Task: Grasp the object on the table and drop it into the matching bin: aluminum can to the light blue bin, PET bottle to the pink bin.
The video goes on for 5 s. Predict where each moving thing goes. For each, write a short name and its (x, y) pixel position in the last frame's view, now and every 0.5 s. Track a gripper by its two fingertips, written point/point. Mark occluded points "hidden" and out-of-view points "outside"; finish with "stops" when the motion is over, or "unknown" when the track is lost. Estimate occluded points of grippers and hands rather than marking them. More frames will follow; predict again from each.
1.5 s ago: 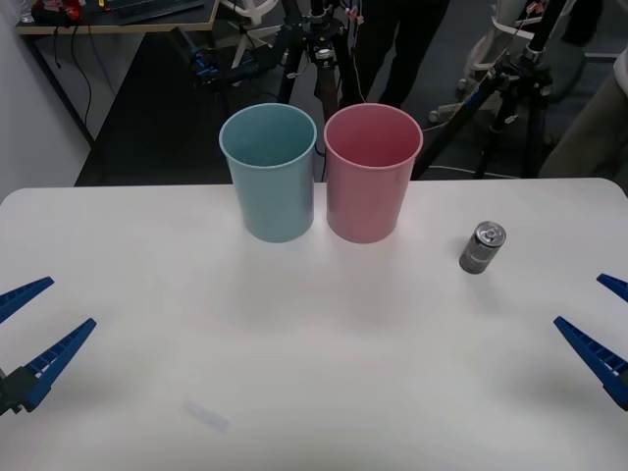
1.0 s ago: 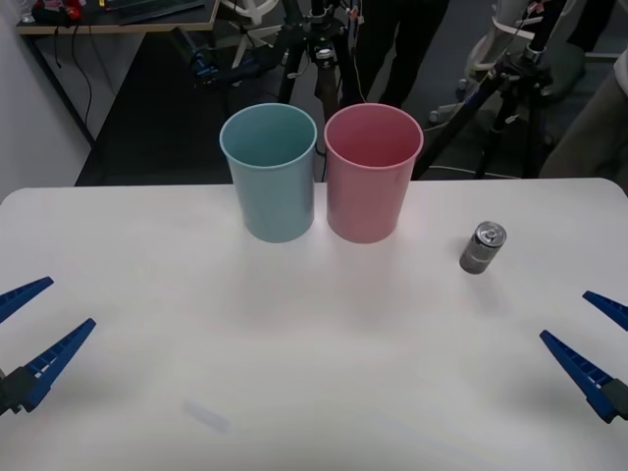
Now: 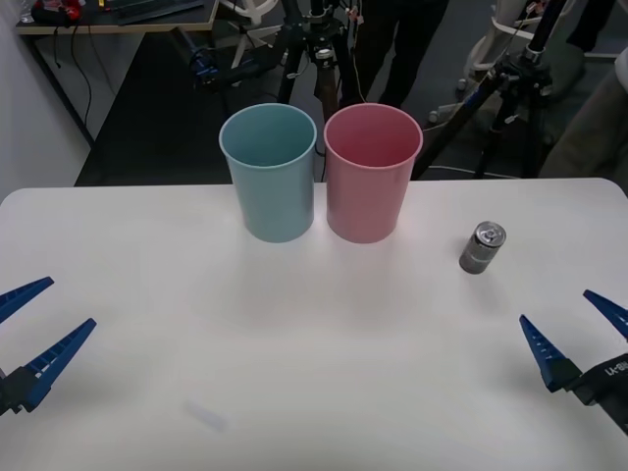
aluminum can: (482, 247) (482, 247) (482, 247) (482, 247) (482, 247) (482, 247) (482, 247) (483, 247) (480, 243) (473, 236) (449, 229)
robot's right gripper: (526, 316)/(585, 294) (502, 304)/(557, 287) (480, 289)/(531, 273) (465, 266)/(517, 254) (459, 251)/(509, 241) (452, 240)/(501, 232) (449, 238)/(498, 231) (463, 236)/(482, 233) (470, 232)/(474, 231) (465, 223)/(469, 222) (430, 213)/(434, 212)

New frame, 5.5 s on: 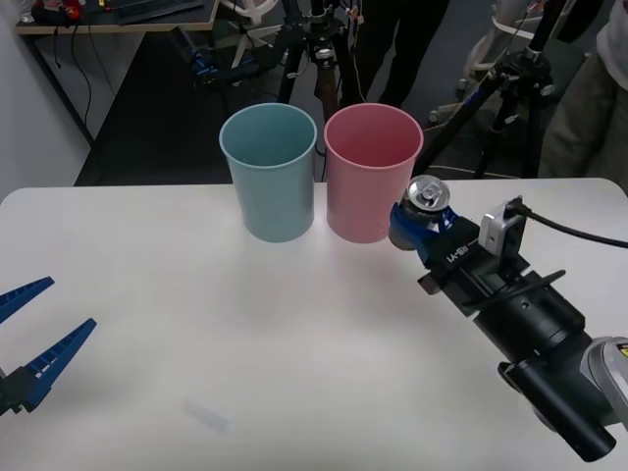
aluminum can: (418, 213) (398, 180) (365, 136) (331, 105) (296, 71) (278, 68) (270, 70) (272, 99) (265, 146) (266, 162) (266, 165)
robot's right gripper: (400, 195)/(403, 192) (378, 159)/(382, 157) (344, 116)/(349, 114) (305, 81)/(309, 79) (278, 50)/(283, 49) (260, 52)/(264, 51) (254, 53)/(258, 52) (243, 54)/(274, 46) (227, 57)/(288, 41) (228, 59)/(291, 43) (247, 84)/(310, 61)

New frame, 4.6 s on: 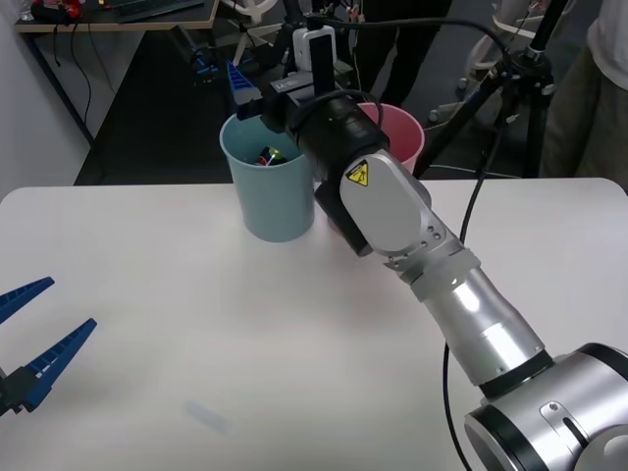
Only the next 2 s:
robot's right gripper: (231, 60)/(293, 43) (255, 94)/(319, 69) (340, 153)/(399, 124) (447, 211)/(500, 175) (533, 278)/(580, 245)

